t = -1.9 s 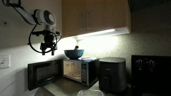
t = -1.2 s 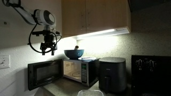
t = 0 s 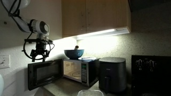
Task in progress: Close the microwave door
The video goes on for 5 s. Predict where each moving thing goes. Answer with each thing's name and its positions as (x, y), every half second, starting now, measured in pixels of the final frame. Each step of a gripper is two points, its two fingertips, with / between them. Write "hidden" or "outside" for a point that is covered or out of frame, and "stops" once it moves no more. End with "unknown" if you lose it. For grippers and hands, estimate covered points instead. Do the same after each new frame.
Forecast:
black microwave door: (46, 73) (46, 73) (46, 73) (46, 73) (46, 73) (46, 73) (46, 73) (46, 73) (48, 74) stops
gripper: (43, 62)/(34, 62) (39, 64)/(31, 61) (39, 65)/(32, 62) (37, 66)/(30, 62) (39, 66)/(32, 63) (41, 66)/(34, 63) (40, 65)/(34, 62) (43, 68)/(37, 65) (53, 66)/(47, 64) (58, 61)/(53, 60) (54, 58)/(49, 57)

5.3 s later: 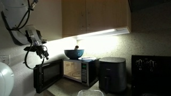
black microwave door: (49, 74) (49, 74) (49, 74) (49, 74) (49, 74) (50, 74) (52, 74) (54, 75) stops
gripper: (48, 59)/(42, 58) (34, 65)/(28, 64) (31, 66)/(25, 65) (23, 70)/(16, 70) (30, 69)/(23, 67) (40, 67)/(34, 65) (49, 62)/(44, 60) (51, 61)/(47, 59) (44, 68)/(41, 65) (44, 68)/(41, 66) (50, 65)/(47, 62)

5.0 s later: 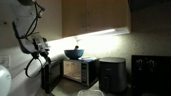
black microwave door: (54, 75) (60, 75) (65, 74) stops
gripper: (50, 65)/(47, 62) (57, 61)/(55, 57) (55, 63)/(52, 60) (59, 62)/(58, 58) (63, 61)/(63, 57) (60, 64)/(60, 60) (59, 66)/(62, 62) (58, 66)/(62, 63) (53, 70)/(57, 69) (53, 71)/(56, 70) (54, 71)/(56, 70)

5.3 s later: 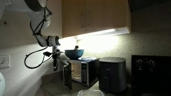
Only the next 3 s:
black microwave door: (67, 74) (67, 74) (70, 72) (71, 71) stops
gripper: (55, 71)/(56, 70) (60, 72)/(61, 70) (65, 70)/(66, 65) (67, 69)/(68, 64) (66, 69)/(68, 63) stops

